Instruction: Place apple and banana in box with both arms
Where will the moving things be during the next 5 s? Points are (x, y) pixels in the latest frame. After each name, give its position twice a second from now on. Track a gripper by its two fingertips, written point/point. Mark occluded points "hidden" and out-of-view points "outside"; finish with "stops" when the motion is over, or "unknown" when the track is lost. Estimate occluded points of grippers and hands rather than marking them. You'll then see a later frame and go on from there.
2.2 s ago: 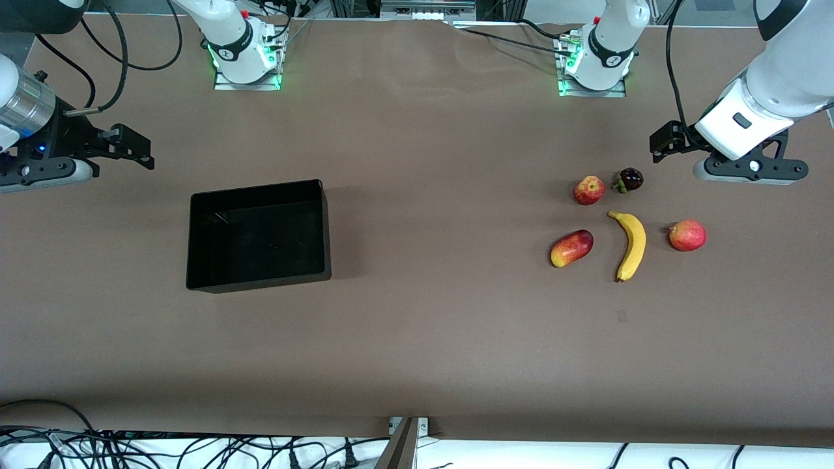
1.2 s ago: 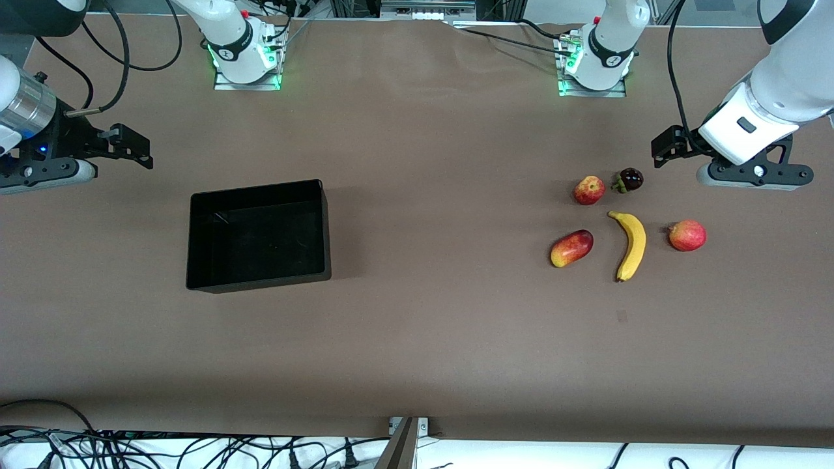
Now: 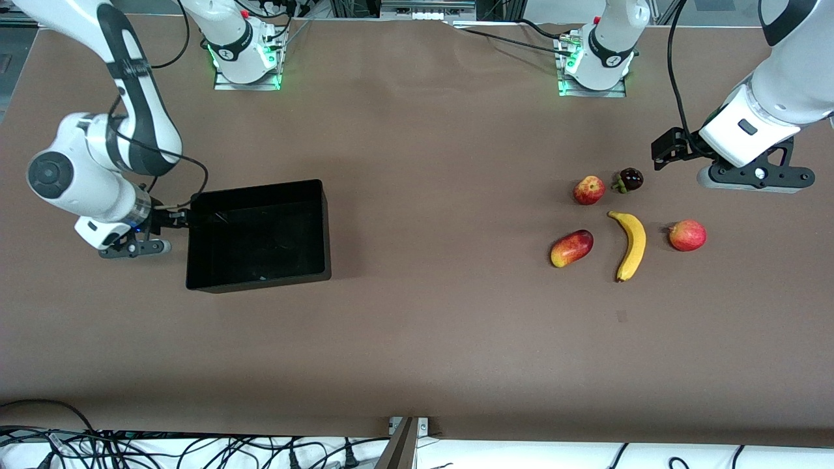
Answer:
black box: (258, 236) (258, 236) (290, 238) (322, 239) (360, 240) (422, 234) (458, 231) stops
robot's left gripper: (657, 166)/(711, 169) (658, 166)/(711, 169) (645, 160)/(698, 164) (646, 160)/(700, 164) (645, 159)/(699, 163) (645, 159)/(699, 163) (641, 156)/(693, 160) (618, 169)/(663, 173) (594, 190)/(631, 192) (576, 191)/(608, 194) (571, 189)/(597, 192)
robot's right gripper: (160, 231)/(196, 227) (177, 235)/(206, 232) (194, 232)/(197, 232) (209, 236)/(210, 236) (307, 223)/(309, 223) (390, 214)/(392, 214) (392, 217)/(394, 217) (390, 220)/(405, 219) (331, 227)/(371, 225) (215, 200)/(262, 197) (136, 170)/(184, 166)

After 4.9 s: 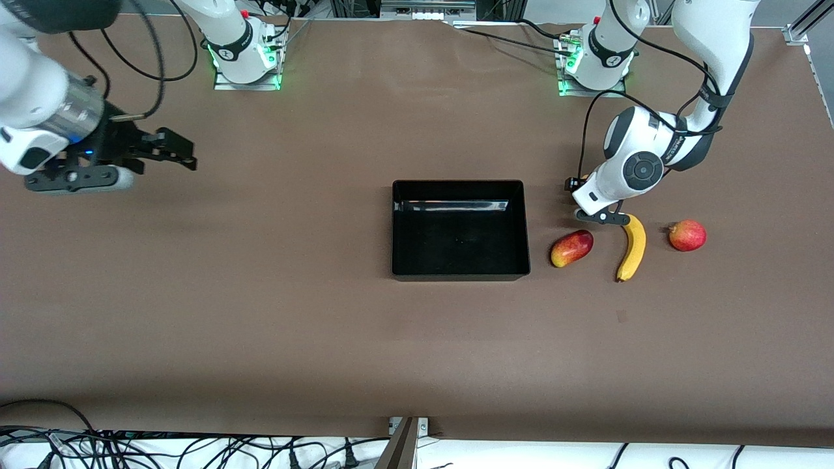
yellow banana: (631, 244) (631, 244) (631, 244) (631, 244) (631, 244) (631, 244) (631, 244) (624, 238) (615, 229) (584, 225) (509, 231)
robot's left gripper: (572, 189)/(597, 192) (551, 185)/(582, 191) (501, 219)/(530, 213) (481, 217)/(506, 207) (488, 221)/(521, 207) (578, 220)/(618, 210) (614, 241)/(648, 247) (618, 244)/(645, 252) (628, 239)/(641, 243) (572, 220)/(586, 224) (451, 234)/(464, 236)
robot's right gripper: (144, 169)/(192, 165) (119, 164)/(169, 161) (111, 164)/(163, 160) stops

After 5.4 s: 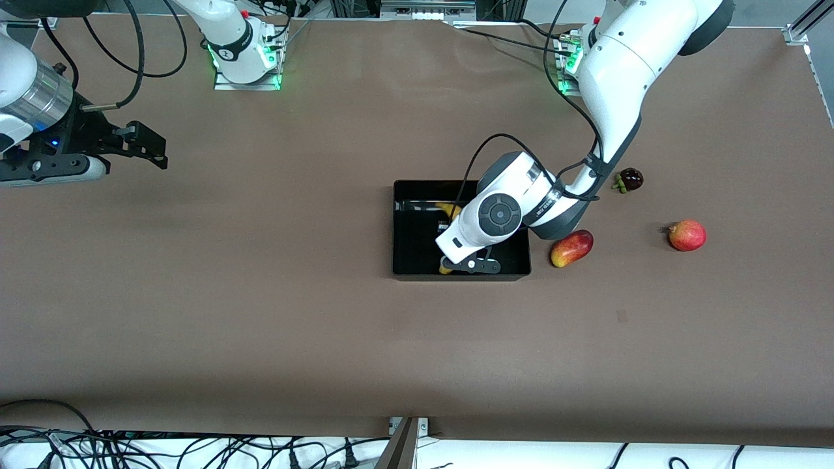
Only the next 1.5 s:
robot's left gripper: (451, 234)/(466, 235) (487, 230)/(527, 229) (619, 202)/(667, 204) (683, 197)/(737, 199)

